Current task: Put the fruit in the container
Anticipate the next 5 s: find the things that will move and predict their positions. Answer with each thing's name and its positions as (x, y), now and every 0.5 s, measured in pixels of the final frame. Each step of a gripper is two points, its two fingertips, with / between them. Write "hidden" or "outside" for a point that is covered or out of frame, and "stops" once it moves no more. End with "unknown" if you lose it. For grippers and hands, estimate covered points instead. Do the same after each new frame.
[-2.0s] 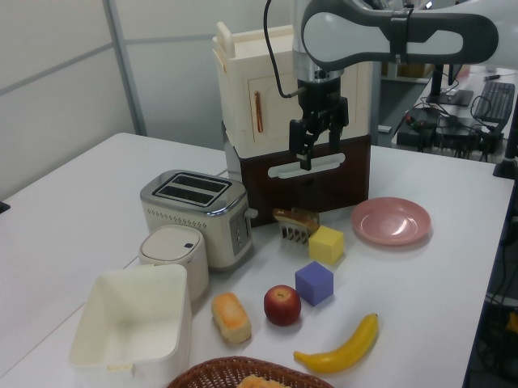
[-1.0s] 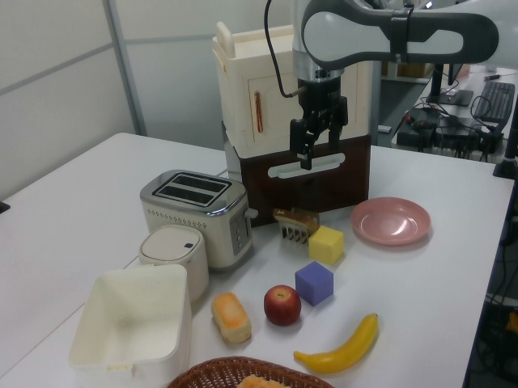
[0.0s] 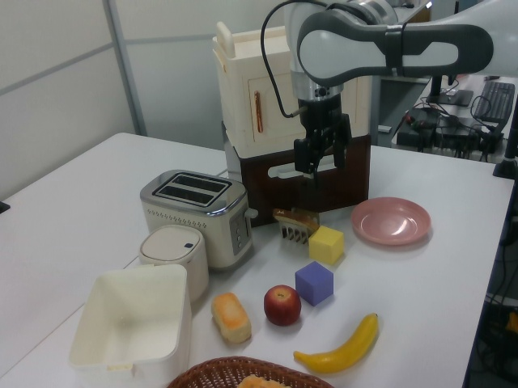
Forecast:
gripper: (340, 167)/(315, 187) (335, 214)/(298, 228) (336, 228)/(294, 239) (320, 242)/(277, 248) (305, 252)/(266, 242) (317, 273)/(281, 264) (301, 293)/(264, 281) (300, 291)/(264, 278) (306, 302)/(270, 290) (306, 307)/(271, 296) (303, 306)/(271, 299)

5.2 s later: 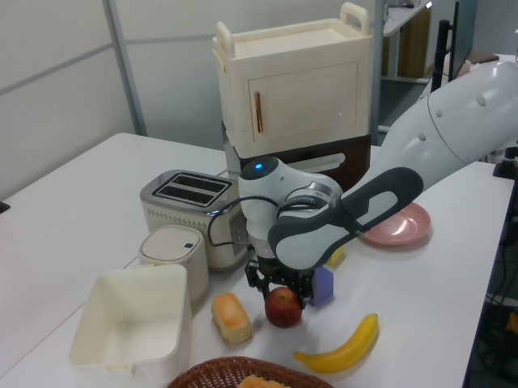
red apple: (283, 307) (257, 261) (231, 244) (188, 247) (164, 266) (150, 268) (146, 279) (149, 294) (153, 303) (161, 320) (156, 324)
gripper: (302, 306)/(270, 299) (274, 259)/(240, 251) (254, 241)/(216, 238) (208, 242)/(169, 243) (178, 255)/(141, 263) (165, 254)/(130, 264) (160, 269)/(127, 284) (161, 281)/(129, 298) (164, 287)/(133, 304) (168, 284)/(131, 305) (168, 279)/(132, 299)

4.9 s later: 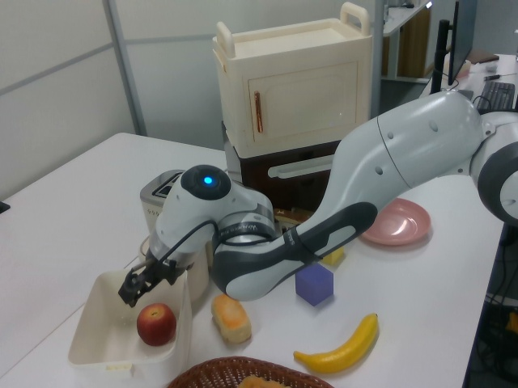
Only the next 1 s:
gripper: (168, 282)/(131, 302) (240, 218)/(208, 244) (335, 141)/(308, 165)

